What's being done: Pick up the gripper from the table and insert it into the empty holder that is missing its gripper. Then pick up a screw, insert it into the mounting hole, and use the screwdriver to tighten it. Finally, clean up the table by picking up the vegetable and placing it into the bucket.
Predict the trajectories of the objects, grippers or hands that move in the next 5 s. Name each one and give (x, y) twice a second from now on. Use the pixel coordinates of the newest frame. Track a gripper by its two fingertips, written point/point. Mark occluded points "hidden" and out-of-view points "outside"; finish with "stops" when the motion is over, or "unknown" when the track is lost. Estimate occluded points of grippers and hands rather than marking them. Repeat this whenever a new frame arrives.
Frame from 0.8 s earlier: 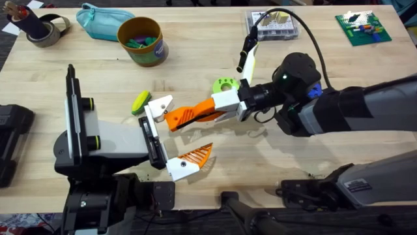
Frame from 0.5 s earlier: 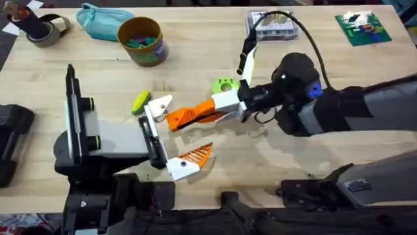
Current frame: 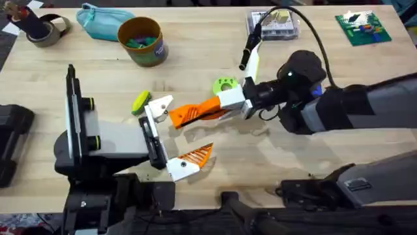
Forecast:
orange gripper finger: (185, 115) (185, 115) (184, 114) (182, 114) (179, 113) (175, 110) (171, 108) stops
left gripper: (173, 102)/(213, 143) (173, 102)/(213, 143) (173, 102)/(213, 143) (173, 101)/(213, 142) (176, 102)/(212, 142) (186, 103)/(212, 141) (193, 104)/(212, 141) stops
right gripper: (197, 112)/(201, 118) (197, 111)/(201, 117) (196, 110)/(199, 117) (194, 110)/(197, 116) (190, 109)/(194, 115) (185, 107)/(188, 113) (179, 104)/(183, 111) (178, 103)/(182, 110) (179, 104)/(183, 111) (180, 104)/(184, 112) (178, 103)/(184, 114)

